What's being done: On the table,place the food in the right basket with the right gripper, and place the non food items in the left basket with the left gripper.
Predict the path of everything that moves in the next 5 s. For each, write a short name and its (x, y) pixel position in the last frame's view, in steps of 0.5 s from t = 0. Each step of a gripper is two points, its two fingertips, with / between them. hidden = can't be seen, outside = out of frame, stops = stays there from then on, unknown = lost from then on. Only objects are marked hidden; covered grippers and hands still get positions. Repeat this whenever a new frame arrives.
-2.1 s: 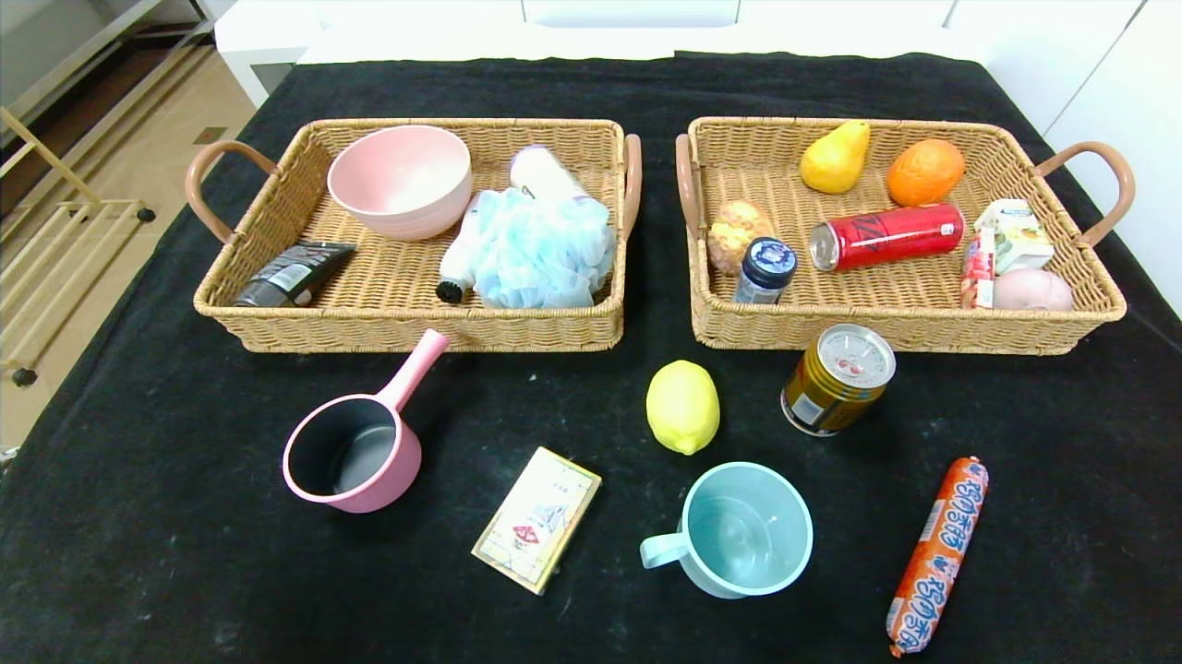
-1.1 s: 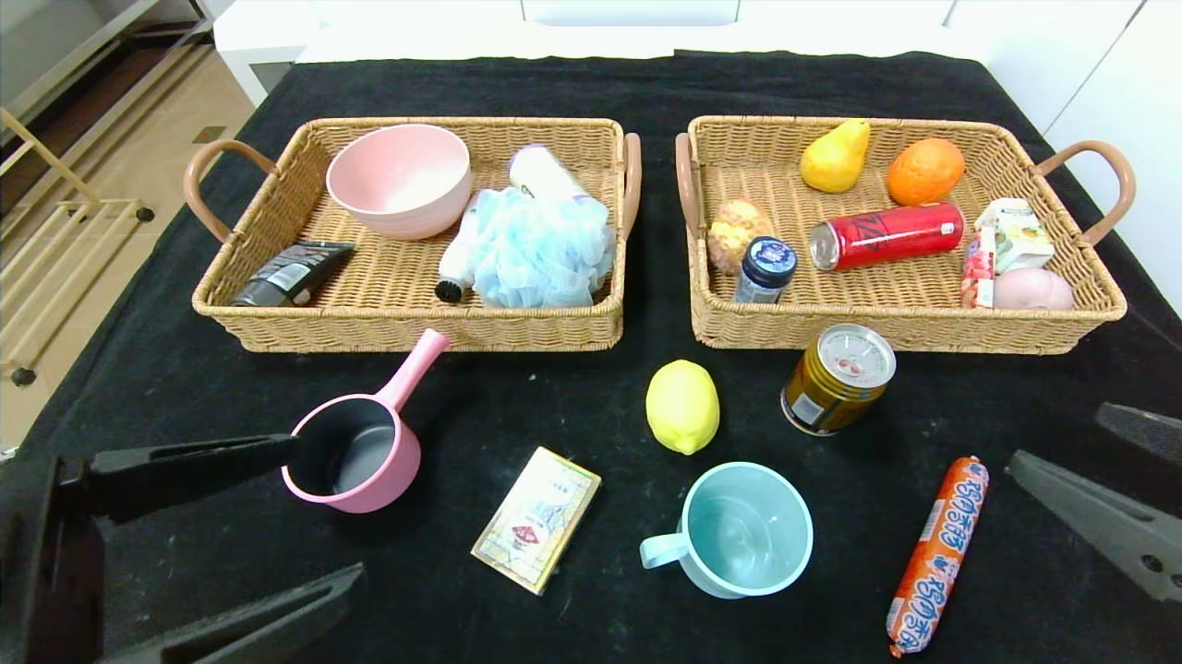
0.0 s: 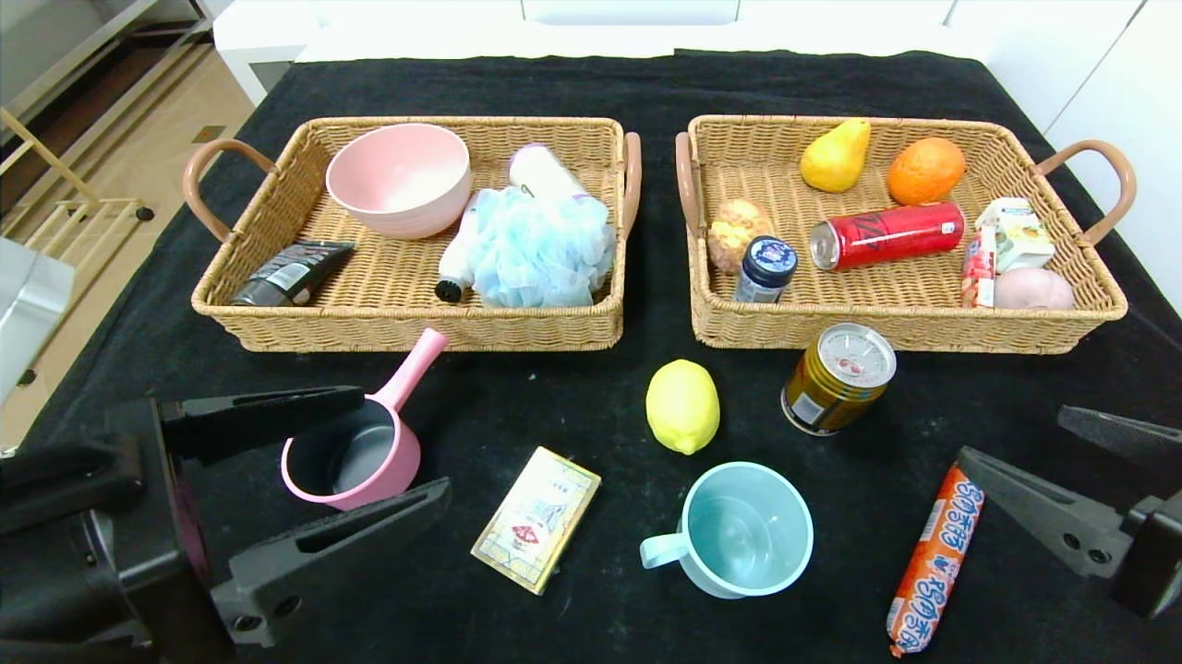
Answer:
orange wrapped sausage: (938, 555) (938, 555) (938, 555) (938, 555) (938, 555) (938, 556) (936, 558) (939, 560) (957, 530) (994, 427) (988, 342)
robot's left gripper: (366, 398)/(449, 494) (351, 390)/(436, 484) (346, 386)/(432, 479) (347, 388)/(432, 481) stops
robot's right gripper: (965, 468)/(1057, 424) (965, 473)/(1072, 464) (934, 498)/(1053, 531) (894, 510)/(1009, 553) (881, 518)/(995, 562) (900, 534)/(964, 559) (918, 545)/(947, 557) (918, 549)/(948, 560) (938, 537)/(968, 547) (980, 388)/(1009, 401) (1000, 249)/(1027, 264)

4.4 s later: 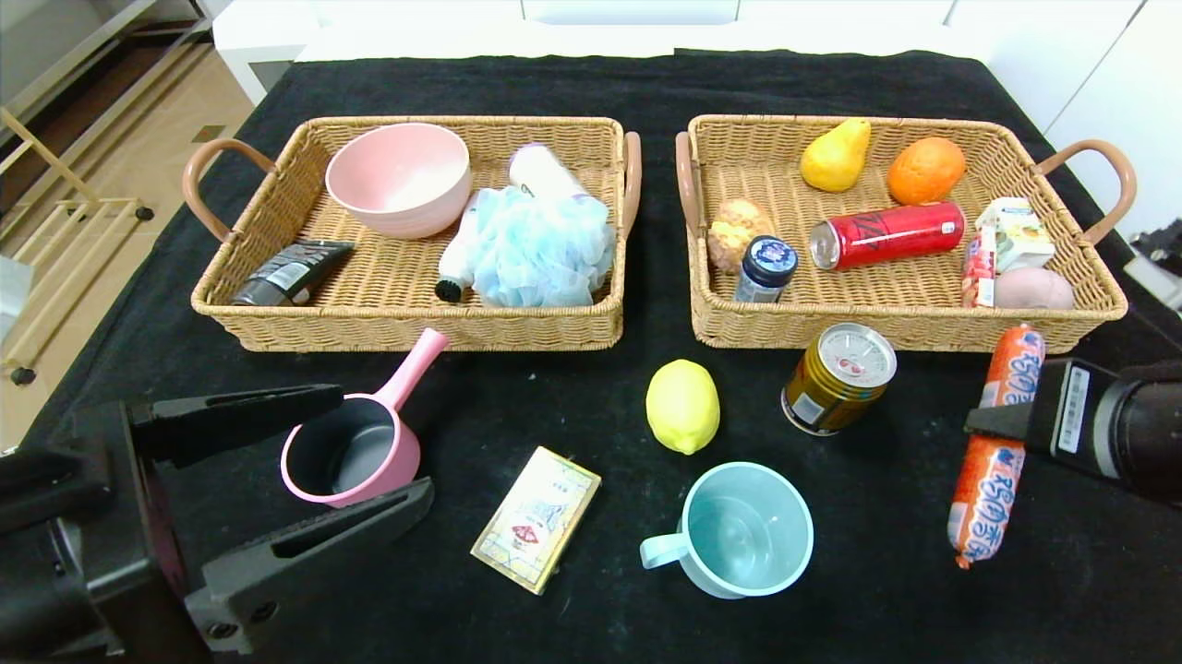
orange wrapped sausage: (995, 444) (990, 359) (984, 273) (975, 211) (953, 241) (937, 266) stops
robot's left gripper: (346, 397)/(431, 495) (341, 395)/(426, 493) (341, 395)/(426, 494) (341, 395)/(426, 493) (342, 395)/(427, 494) (342, 396)/(427, 495) (339, 395)/(423, 496) (346, 404)/(429, 511) stops
robot's right gripper: (973, 425)/(1002, 437) (1000, 269)/(1027, 284) (973, 206)/(997, 220) (968, 187)/(989, 202) (947, 188)/(995, 220) (924, 207)/(1001, 243) (895, 294)/(1004, 301) (843, 366)/(972, 361) (791, 375)/(915, 384) (789, 371)/(907, 383) (780, 376)/(893, 388)

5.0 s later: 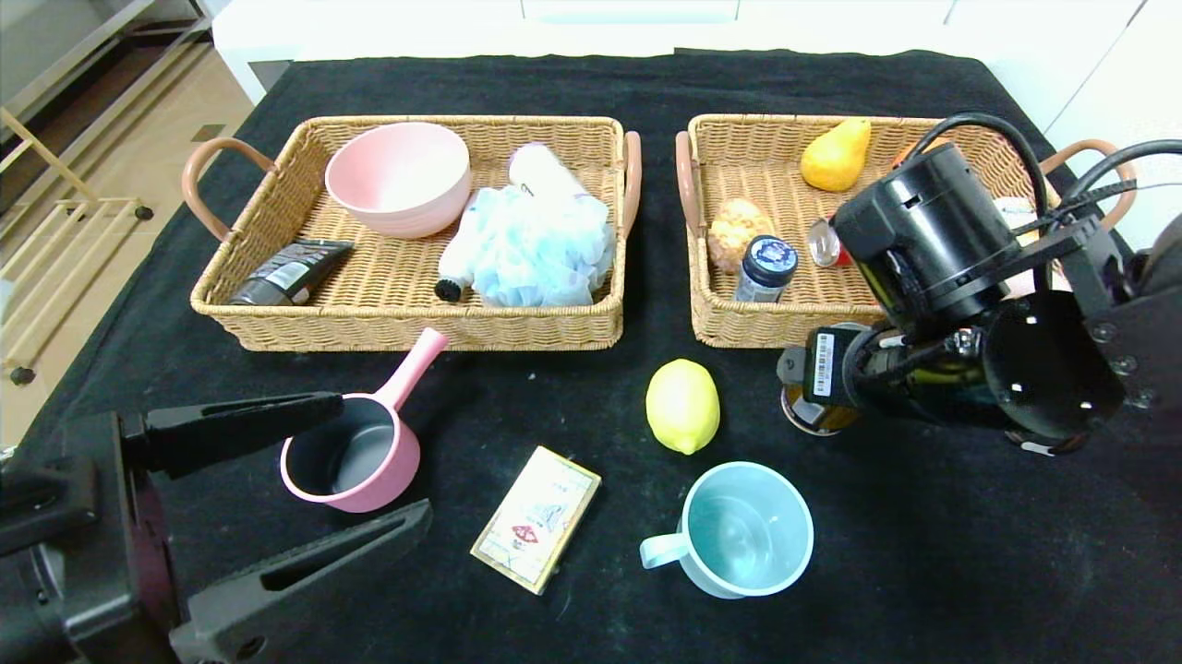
gold drink can: (837, 380) (837, 380) (837, 380) (837, 380) (863, 360) (918, 300) (927, 240) (887, 214) (846, 221) (808, 216) (796, 212)
robot's right gripper: (780, 376)/(893, 388) (781, 372)/(872, 384) (788, 376)/(862, 386) (791, 376)/(864, 386) (814, 346)/(893, 357) (873, 284)/(957, 297) (902, 213)/(984, 231) (839, 195)/(913, 214) (795, 199)/(864, 216) (783, 203)/(866, 223) (783, 206)/(880, 227)

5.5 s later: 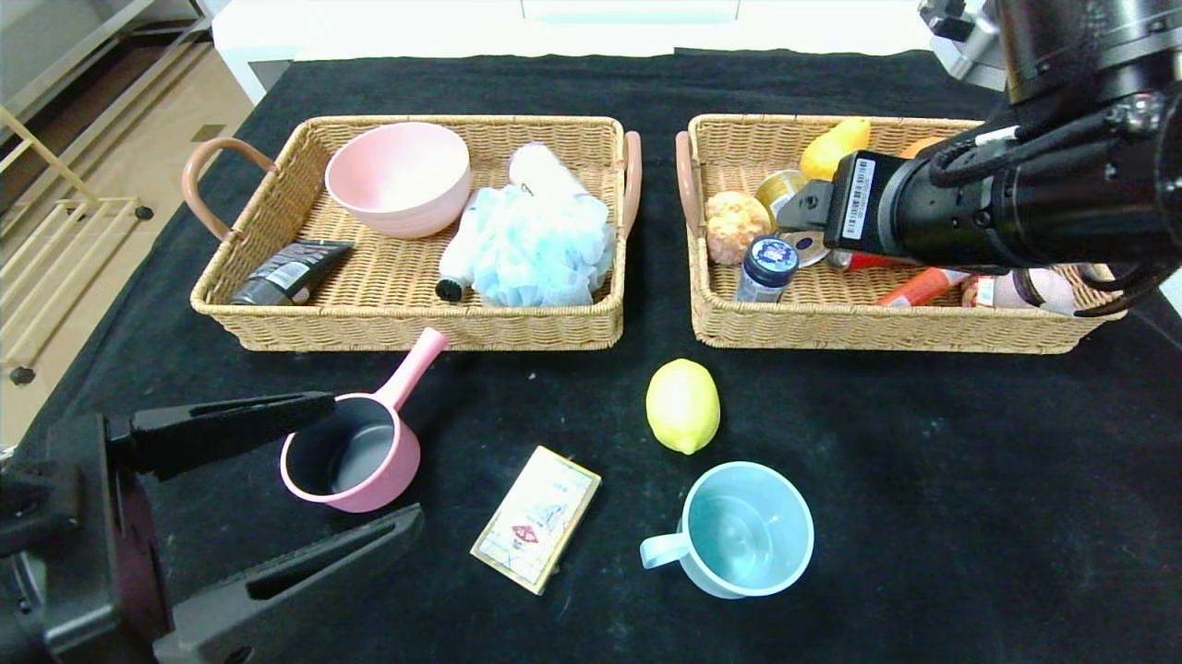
yellow lemon: (683, 406) (683, 406) (683, 406) (683, 406) (683, 406) (684, 406) (693, 415) (694, 412) (709, 390) (761, 340) (809, 290)
robot's left gripper: (338, 406)/(421, 522) (329, 397)/(414, 512) (317, 396)/(402, 522) (316, 397)/(401, 523) (313, 394)/(398, 521) (303, 391)/(388, 520) (301, 390)/(387, 520) (301, 389)/(386, 518) (304, 391)/(391, 516) (304, 390)/(391, 513) (296, 384)/(384, 504)
robot's right gripper: (776, 226)/(890, 247) (695, 317)/(821, 329) (631, 387)/(750, 382) (631, 395)/(743, 391) (634, 390)/(740, 389) (638, 398)/(730, 396) (652, 401)/(715, 400) (651, 403)/(713, 401) (659, 370)/(726, 369) (703, 317)/(774, 317) (788, 263)/(858, 265)

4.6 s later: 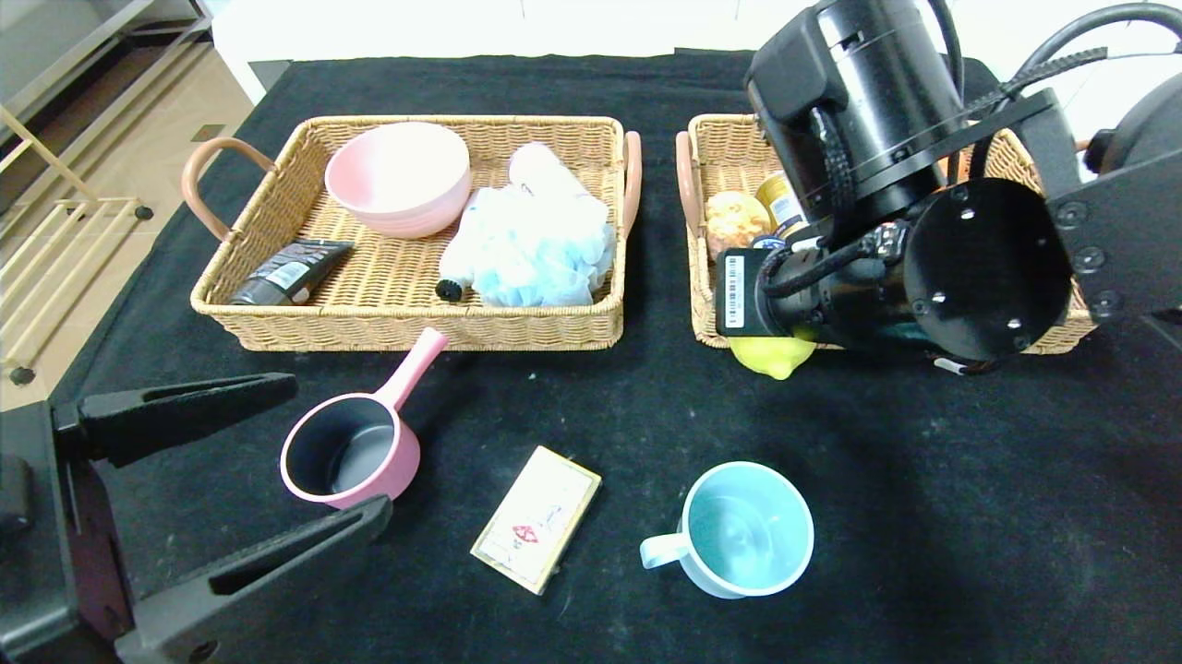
yellow lemon: (772, 330) (818, 280) (864, 230) (854, 224) (845, 238) (832, 272) (834, 274) stops
robot's left gripper: (301, 387)/(389, 508) (295, 383)/(384, 503) (292, 380)/(381, 497) (291, 378)/(380, 492) (284, 373)/(374, 487) (283, 373)/(374, 487) (283, 372)/(373, 488) (280, 369)/(372, 483) (285, 371)/(378, 484) (279, 388)/(375, 497) (249, 374)/(355, 470)
robot's right gripper: (717, 305)/(788, 305) (800, 255)/(868, 259) (827, 198)/(888, 211) (814, 194)/(872, 208) (812, 195)/(874, 210) (801, 191)/(884, 212) (810, 186)/(906, 210) (815, 268)/(908, 269) (920, 495)/(950, 370) outside/(1016, 509) outside/(1052, 539)

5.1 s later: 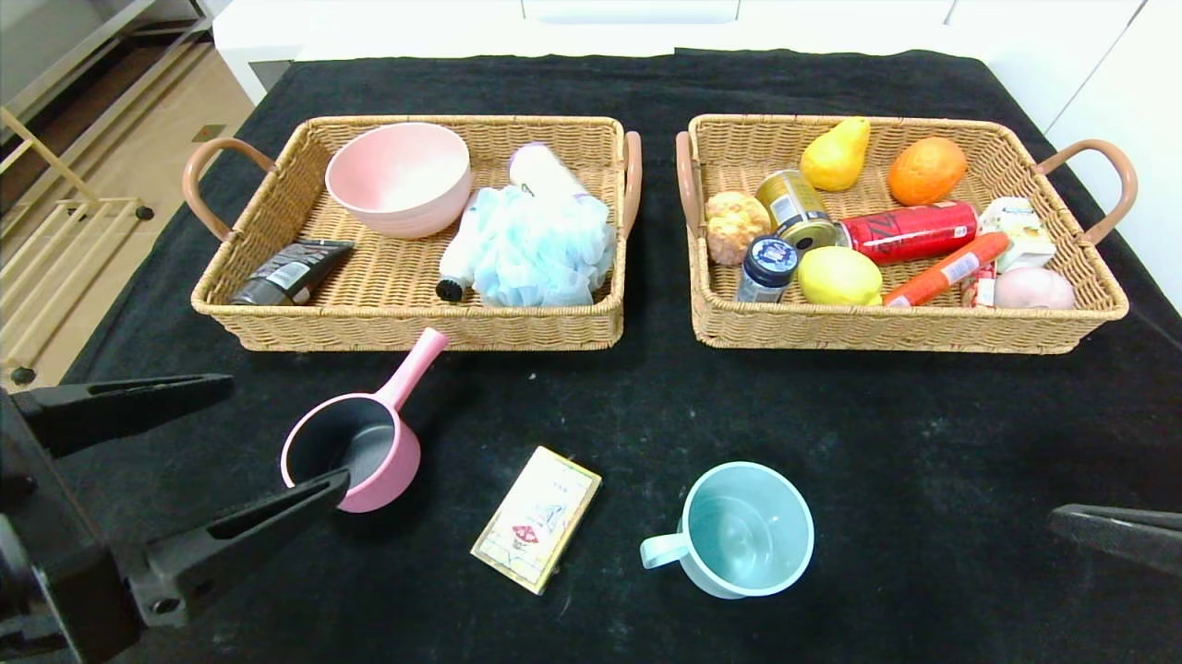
pink saucepan: (358, 443) (358, 443) (358, 443) (358, 443) (358, 443) (358, 443) (366, 450) (373, 458) (373, 461) (339, 417) (300, 324)
robot's left gripper: (237, 385)/(345, 478) (174, 383)/(304, 428) (192, 417)/(315, 445) (238, 432)/(350, 459) (261, 433)/(368, 458) (274, 440)/(370, 462) (320, 450)/(327, 452) (324, 457)/(331, 459) (322, 459)/(329, 461) (289, 417)/(297, 418) (232, 322)/(241, 323)
robot's right gripper: outside/(1056, 538) outside/(1058, 533) outside/(1054, 524) outside/(1049, 519) outside/(1045, 514) outside/(1037, 512) outside/(1030, 509) outside/(1017, 512) outside/(1010, 511) (997, 662)/(1010, 502) (1010, 604)/(1032, 465)

